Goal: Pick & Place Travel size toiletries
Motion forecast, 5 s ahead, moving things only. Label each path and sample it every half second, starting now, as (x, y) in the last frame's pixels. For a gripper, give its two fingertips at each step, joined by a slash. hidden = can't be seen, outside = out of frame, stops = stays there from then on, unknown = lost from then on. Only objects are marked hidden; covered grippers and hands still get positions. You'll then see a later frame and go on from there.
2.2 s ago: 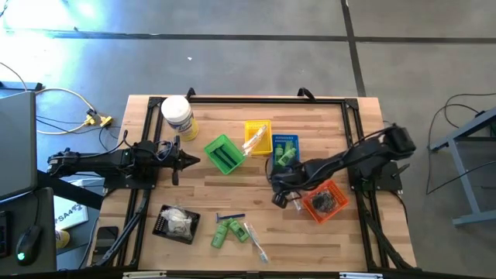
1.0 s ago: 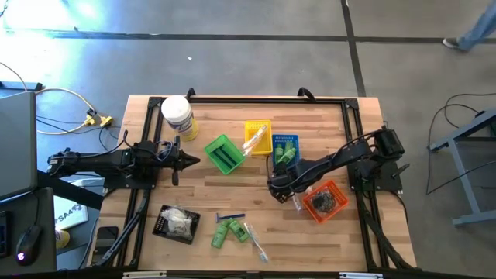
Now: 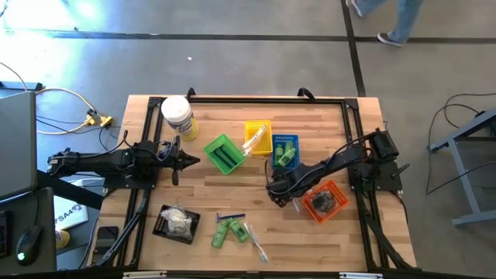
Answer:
plastic-wrapped toothbrush: (291, 193) (287, 195) (284, 197) (285, 198) (307, 176) (310, 176) (304, 171) (290, 147) (273, 144) (257, 142) (258, 142)
robot's right gripper: (282, 190)/(288, 183) (276, 196)/(276, 195) (264, 198)/(264, 197) (278, 203)/(277, 202) (297, 179)/(296, 178) (305, 178)/(304, 177) (302, 164)/(301, 163) (282, 139)/(282, 138) (254, 136)/(253, 135) (245, 145)/(244, 144) (250, 146)/(250, 145)

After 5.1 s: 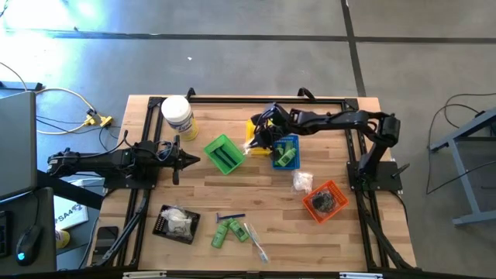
robot's left gripper: (200, 161)/(200, 161) (200, 160)/(200, 160) (200, 160)/(200, 160) (200, 160)/(200, 160) (200, 160)/(200, 160) (200, 161)/(200, 161) (200, 161)/(200, 161) (200, 161)/(200, 161) (200, 160)/(200, 160) (204, 165)/(204, 165) (231, 189)/(231, 189)
robot's right gripper: (250, 147)/(250, 146) (251, 150)/(250, 149) (250, 149)/(249, 147) (250, 155)/(247, 150) (254, 153)/(250, 145) (287, 152)/(286, 152) (312, 158)/(312, 158) (317, 156)/(317, 156) (313, 158)/(313, 158) stops

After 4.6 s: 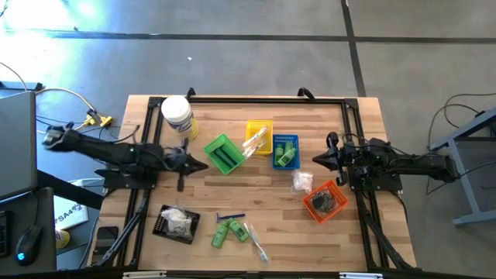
blue disposable razor: (230, 217) (230, 217) (230, 217) (230, 217) (230, 217) hidden hidden hidden hidden (187, 165) hidden
robot's left gripper: (208, 167)/(208, 167) (234, 194)/(234, 194) (243, 210)/(243, 221) (240, 209)/(240, 220) (238, 206)/(238, 217) (238, 210)/(238, 214) (240, 206)/(240, 207) (229, 194)/(229, 195) (195, 180)/(195, 180) (189, 171)/(189, 171) (200, 155)/(200, 156)

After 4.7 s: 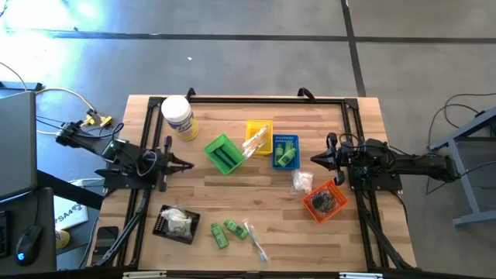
blue disposable razor: (187, 165) hidden hidden hidden hidden hidden hidden (225, 157) stops
robot's left gripper: (192, 166)/(192, 166) (209, 152)/(209, 152) (227, 142)/(227, 143) (233, 154)/(232, 155) (235, 158)/(235, 158) (234, 159)/(233, 162) (232, 148)/(230, 156) (222, 148)/(220, 156) (215, 160)/(214, 160) (213, 161)/(213, 161) (211, 163)/(211, 163)

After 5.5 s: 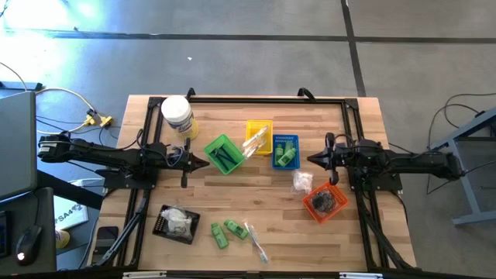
robot's right gripper: (307, 159)/(307, 158) (305, 159)/(305, 159) (303, 158)/(303, 158) (300, 161)/(300, 161) (293, 170)/(293, 170) (288, 187)/(288, 187) (292, 190)/(293, 178) (304, 182)/(308, 172) (299, 185)/(302, 175) (298, 185)/(300, 177) (295, 185)/(295, 185)

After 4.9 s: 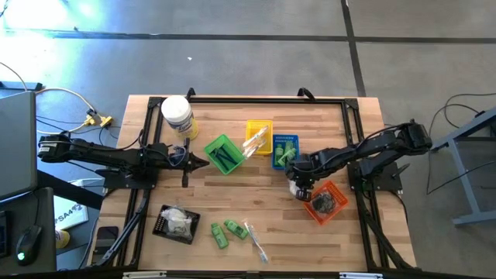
clear packet of white cotton: (299, 184) (283, 186) (273, 191) (273, 195) (275, 198) (274, 194) (274, 193) (267, 197) (260, 196) (244, 195) (213, 192)
robot's left gripper: (210, 164)/(210, 164) (210, 166)/(210, 167) (215, 174)/(212, 188) (249, 172)/(245, 188) (264, 182)/(257, 196) (267, 182)/(261, 193) (265, 184)/(265, 186) (263, 188)/(263, 188) (258, 186)/(258, 186) (241, 183)/(241, 183) (210, 181)/(210, 181)
robot's right gripper: (296, 185)/(296, 185) (282, 183)/(282, 183) (272, 187)/(272, 187) (273, 193)/(273, 193) (275, 193)/(275, 193) (274, 190)/(274, 190) (273, 189)/(273, 189) (275, 193)/(272, 187) (296, 166)/(293, 157) (320, 159)/(320, 159) (320, 163)/(320, 163)

